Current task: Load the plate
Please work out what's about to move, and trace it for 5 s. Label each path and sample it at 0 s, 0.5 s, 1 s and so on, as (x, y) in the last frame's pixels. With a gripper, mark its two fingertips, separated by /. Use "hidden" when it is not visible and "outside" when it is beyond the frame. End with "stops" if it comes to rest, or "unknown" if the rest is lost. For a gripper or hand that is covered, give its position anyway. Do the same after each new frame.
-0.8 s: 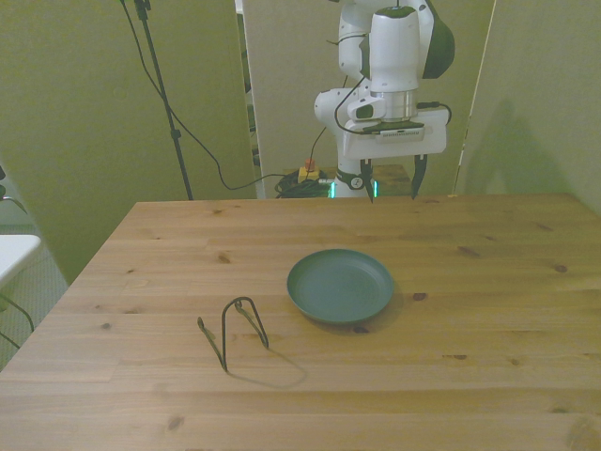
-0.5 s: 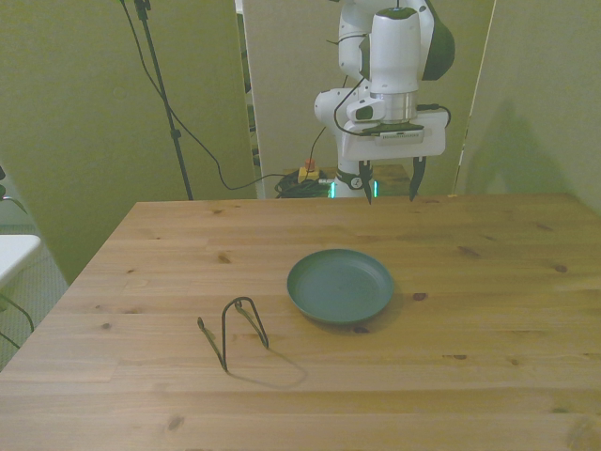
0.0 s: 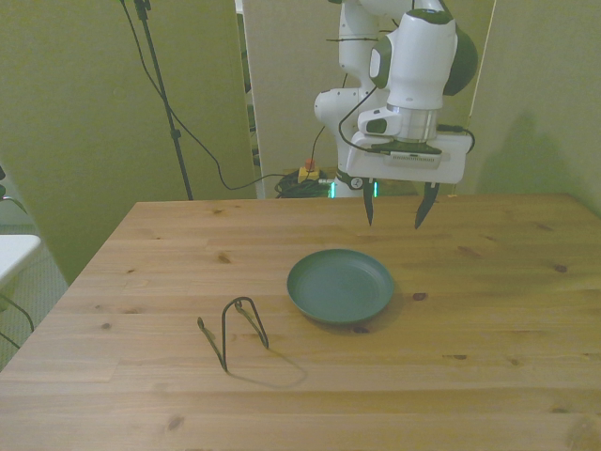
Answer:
green plate: (340, 287) (340, 287) (340, 287) (340, 287) (337, 287) (333, 287) (329, 287) (333, 278) (359, 247) (376, 212) (385, 199)
robot gripper: (370, 225)/(416, 228) (362, 259)/(409, 268) (369, 265)/(416, 274) (363, 272)/(407, 283) (362, 277)/(398, 285) (365, 281)/(389, 286) (367, 286)/(380, 287) (382, 280)/(385, 280) (405, 232)/(408, 232) (421, 186)/(424, 186) (429, 169)/(432, 169)

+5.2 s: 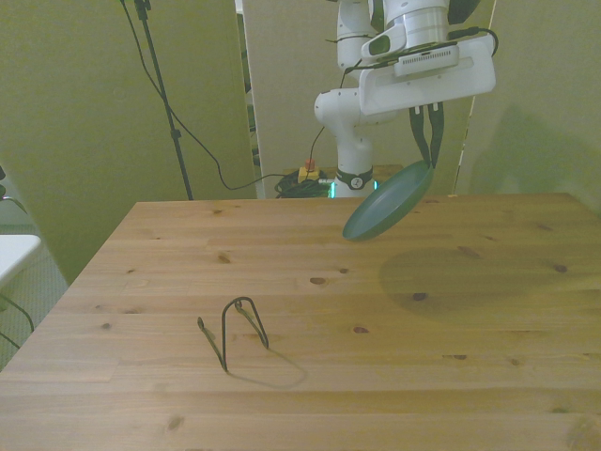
green plate: (388, 200) (363, 204) (315, 209) (267, 214) (223, 222) (217, 243) (216, 255) (212, 275) (218, 289) (217, 296) (218, 297)
robot gripper: (431, 168)/(434, 168) (406, 168)/(408, 169) (355, 171)/(358, 172) (304, 174)/(307, 175) (257, 179)/(261, 179) (254, 197)/(257, 197) (254, 210)/(258, 210) (248, 232)/(252, 233) (253, 245)/(257, 246) (254, 259)/(258, 261) (252, 258)/(260, 257)

